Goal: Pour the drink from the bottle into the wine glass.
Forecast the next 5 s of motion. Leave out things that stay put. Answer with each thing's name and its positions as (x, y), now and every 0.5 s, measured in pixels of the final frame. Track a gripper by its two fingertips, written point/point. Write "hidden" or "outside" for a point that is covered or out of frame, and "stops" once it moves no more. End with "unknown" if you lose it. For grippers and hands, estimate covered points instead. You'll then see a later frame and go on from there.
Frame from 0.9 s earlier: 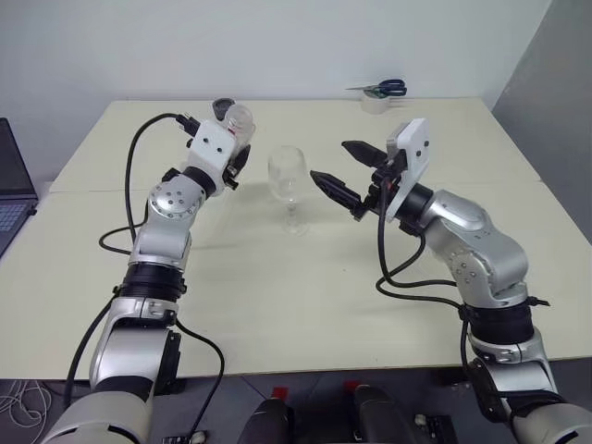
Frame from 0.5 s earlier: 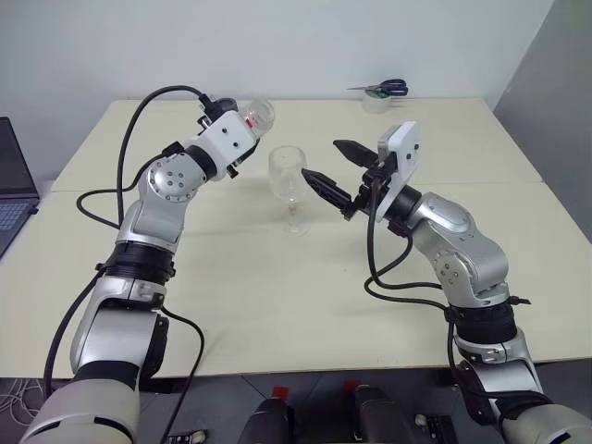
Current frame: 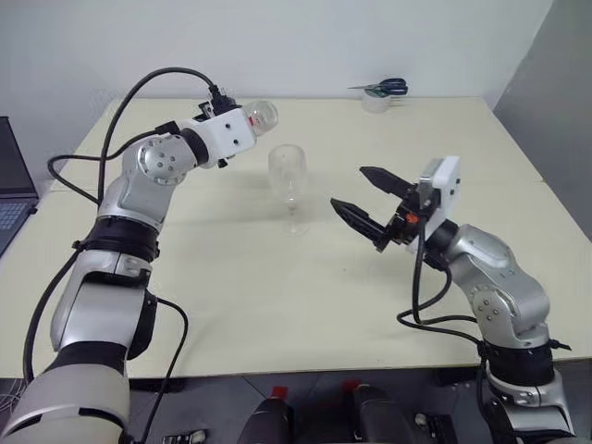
clear plastic drink bottle: (234, 130) (234, 128) (235, 123) (236, 119) (234, 117) (233, 115) (231, 113) (232, 112) (240, 92) (203, 153) (200, 177)
left gripper: (231, 113)/(248, 139) (236, 109)/(245, 138) (242, 107)/(242, 135) (249, 105)/(240, 132) (248, 104)/(238, 130) (249, 104)/(236, 129) (247, 101)/(234, 127) (248, 100)/(236, 127) (236, 77)/(256, 103) (186, 148)/(217, 150) (180, 172)/(214, 169)
right gripper: (330, 199)/(360, 168) (339, 204)/(368, 177) (338, 199)/(368, 172) (337, 193)/(368, 167) (337, 193)/(368, 167) (337, 193)/(369, 167) (337, 193)/(368, 168) (335, 195)/(366, 169) (333, 197)/(364, 170) (336, 237)/(358, 199) (333, 254)/(352, 213)

